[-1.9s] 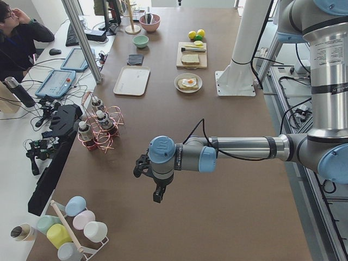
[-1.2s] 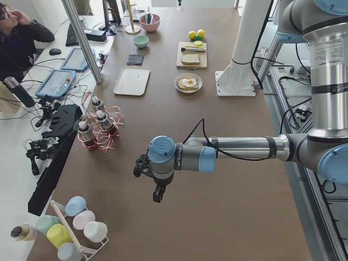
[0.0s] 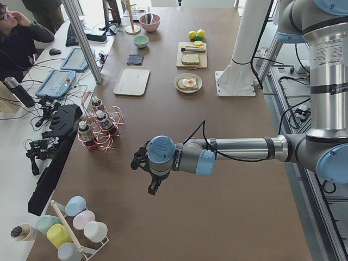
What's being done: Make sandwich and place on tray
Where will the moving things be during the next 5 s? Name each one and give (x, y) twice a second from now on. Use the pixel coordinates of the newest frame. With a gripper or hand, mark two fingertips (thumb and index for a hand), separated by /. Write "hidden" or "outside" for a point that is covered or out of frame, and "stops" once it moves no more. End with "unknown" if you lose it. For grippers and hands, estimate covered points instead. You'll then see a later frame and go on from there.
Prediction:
robot's left gripper: (155, 189)/(164, 171) (146, 180)/(157, 163) (141, 166)/(152, 150) (149, 147)/(156, 133) (160, 129)/(166, 115) (169, 115)/(173, 102) (173, 110)/(176, 98) stops
robot's right gripper: (180, 9)/(181, 5) (179, 9)/(180, 5) (179, 11)/(178, 7) (176, 17)/(175, 13) (175, 28)/(175, 24) (174, 42)/(175, 38) (178, 52)/(179, 48) (182, 55)/(183, 52) (183, 57)/(183, 54) (185, 59)/(185, 56) (187, 61)/(187, 58)

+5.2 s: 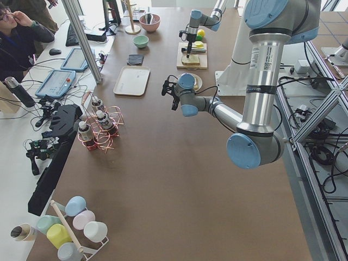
plain bread slice: (190, 60) (191, 60) (191, 60) (190, 62) (190, 65) (189, 70) (188, 77) (189, 79) stops
robot's right gripper: (187, 61)/(188, 59) (188, 61)/(188, 60) (188, 60)/(188, 59) (187, 59)/(187, 58) (186, 62)/(186, 62) (188, 74)/(188, 73) (185, 78)/(185, 78) stops

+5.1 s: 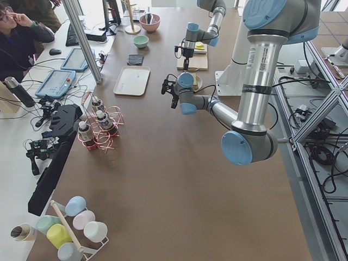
human hand on the right: (14, 20)/(9, 14) (15, 20)/(10, 13) (15, 19)/(11, 13) (16, 18)/(12, 13) (16, 17)/(12, 13) (19, 17)/(15, 11) (21, 16)/(19, 10) (23, 16)/(22, 9) (22, 16)/(20, 9) (22, 16)/(18, 10) (21, 16)/(15, 10)
robot's left gripper: (172, 106)/(175, 94) (172, 106)/(176, 94) (175, 105)/(177, 93) (180, 96)/(181, 84) (187, 91)/(189, 80) (191, 91)/(193, 81) (187, 92)/(189, 82) (184, 97)/(186, 88) (185, 98)/(187, 90) (186, 97)/(188, 91) (187, 96)/(188, 91)
robot's right gripper: (183, 79)/(183, 79) (184, 79)/(184, 76) (180, 70)/(180, 67) (171, 57)/(173, 53) (171, 36)/(172, 31) (175, 15)/(174, 10) (179, 8)/(177, 2) stops

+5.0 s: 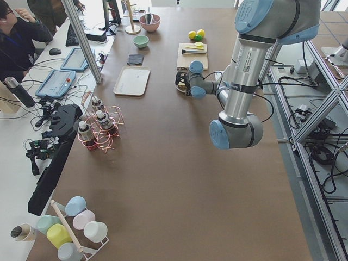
plain bread slice: (188, 82) (189, 80) (186, 79) (182, 77) (169, 75) (153, 72) (138, 69) (131, 73) (129, 75) stops
round white plate: (189, 83) (189, 82) (188, 81) (184, 80) (171, 77) (155, 74) (140, 72) (132, 76) (130, 77) stops
bread slice with fried egg: (189, 83) (189, 82) (188, 81) (184, 80) (171, 77) (155, 74) (139, 72) (132, 76) (130, 78) stops
human hand on the right: (21, 16)/(15, 10) (21, 16)/(15, 11) (19, 17)/(14, 12) (17, 18)/(13, 13) (16, 18)/(12, 13) stops
robot's left gripper: (187, 96)/(188, 91) (187, 94)/(187, 93) (187, 94)/(187, 94) (185, 92)/(185, 92) (170, 84)/(171, 84) (154, 79)/(154, 79) (140, 79)/(140, 79) (133, 83)/(133, 83) (130, 87)/(130, 86) (130, 87)/(130, 82) (134, 88)/(135, 77)

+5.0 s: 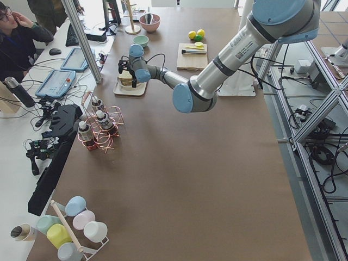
human hand on the right: (15, 20)/(10, 14) (15, 29)/(13, 26) (15, 38)/(16, 39) (18, 41)/(19, 42) (24, 39)/(24, 38) (30, 37)/(28, 34) (32, 38)/(30, 37) (35, 40)/(32, 40) (35, 42)/(32, 42) stops
human hand on the left: outside outside (28, 69)/(30, 68) (27, 69)/(29, 68) (25, 68)/(28, 69) (23, 68)/(27, 70) (23, 69)/(27, 71) (23, 71)/(26, 73) stops
robot's left gripper: (134, 88)/(135, 77) (151, 90)/(152, 78) (158, 113)/(162, 101) (156, 161)/(164, 146) (162, 189)/(169, 171) (171, 201)/(174, 180) (173, 203)/(176, 182) (172, 207)/(174, 186) (172, 207)/(174, 186) (174, 209)/(175, 188) (174, 209)/(175, 188)

